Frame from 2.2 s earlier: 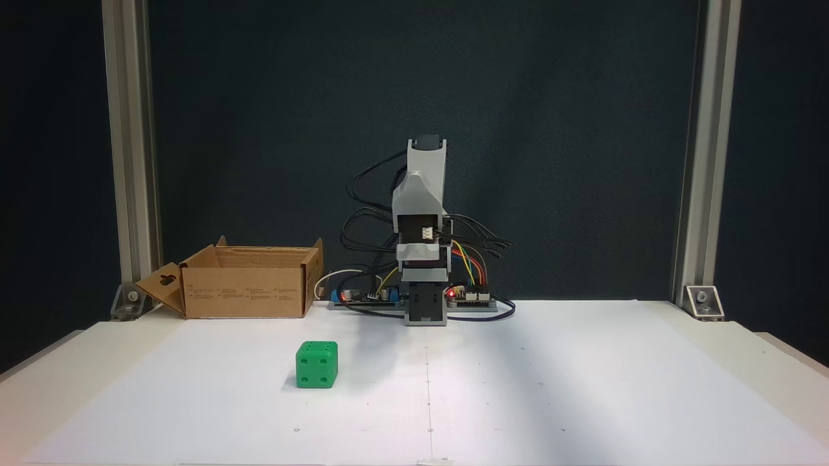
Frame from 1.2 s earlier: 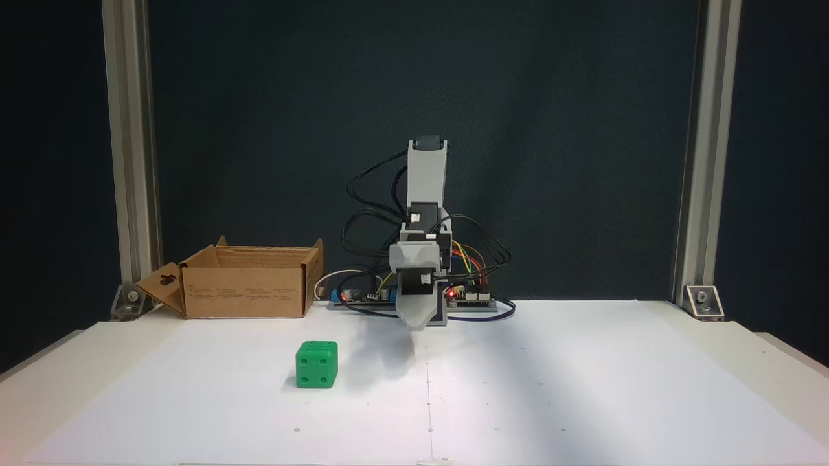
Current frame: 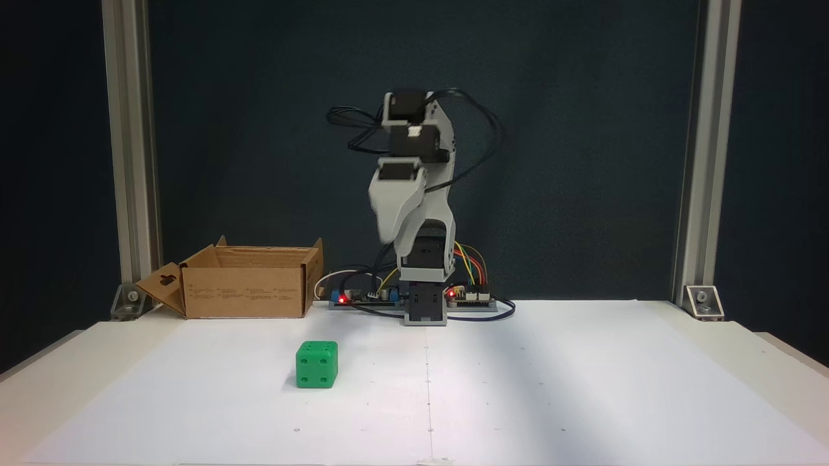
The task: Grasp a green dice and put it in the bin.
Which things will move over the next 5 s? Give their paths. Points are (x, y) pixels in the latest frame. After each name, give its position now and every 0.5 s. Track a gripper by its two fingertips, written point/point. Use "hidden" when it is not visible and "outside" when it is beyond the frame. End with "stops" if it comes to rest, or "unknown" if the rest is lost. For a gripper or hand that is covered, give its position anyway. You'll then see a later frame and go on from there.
grey robot gripper: (386, 242)/(400, 256) (370, 245)/(379, 251) (351, 258)/(358, 256) (336, 278)/(344, 272) (327, 288)/(342, 280) (318, 310)/(338, 297) (312, 323)/(332, 308) (306, 324)/(328, 310) (302, 326)/(326, 313) (311, 339)/(330, 322) (313, 360)/(331, 341)

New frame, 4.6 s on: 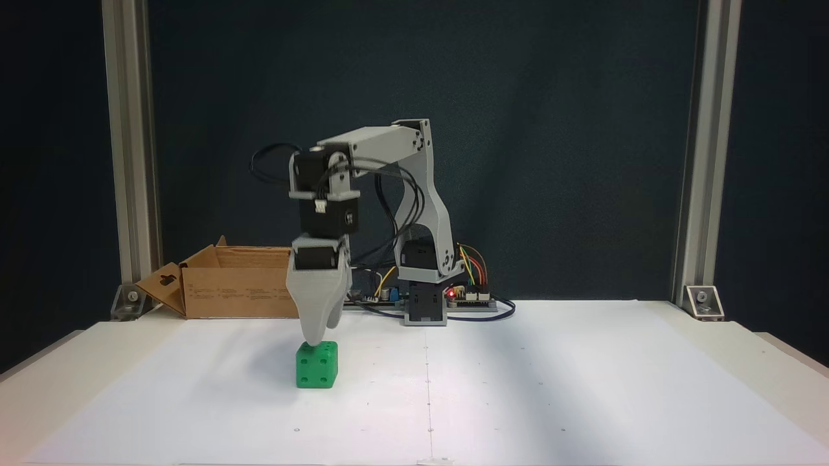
green dice: (317, 364) (317, 364) (317, 364) (317, 364) (319, 363) (341, 319) (361, 251) (323, 228) (288, 237) (257, 251) hidden
grey robot gripper: (313, 346)/(332, 328) (313, 363)/(330, 344) (312, 381)/(329, 360) (307, 388)/(326, 365) (305, 389)/(323, 367) (327, 344)/(344, 328) (346, 270)/(364, 262) (300, 243)/(333, 234) (263, 247)/(303, 238) (231, 255)/(276, 247) (205, 232)/(250, 240)

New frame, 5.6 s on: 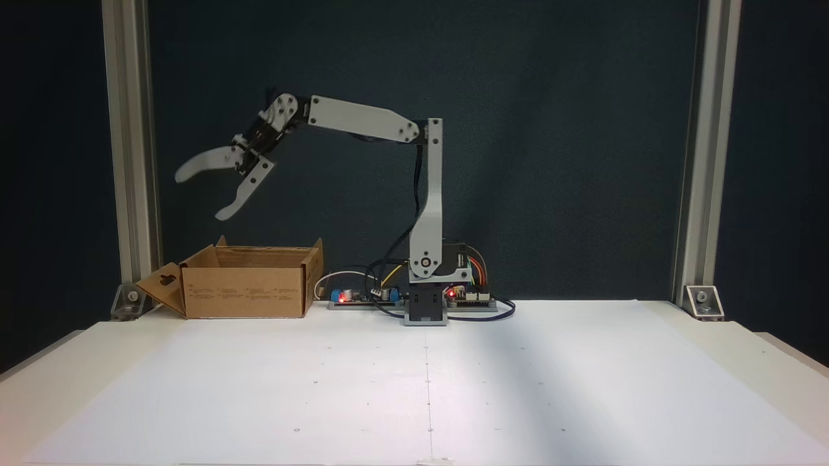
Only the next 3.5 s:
grey robot gripper: (177, 179)/(219, 217) (278, 205)/(303, 228) (379, 230)/(386, 239) (431, 264)/(430, 264) (412, 309)/(414, 308) (409, 339)/(410, 339) (413, 270)/(414, 274) (418, 195)/(418, 202)

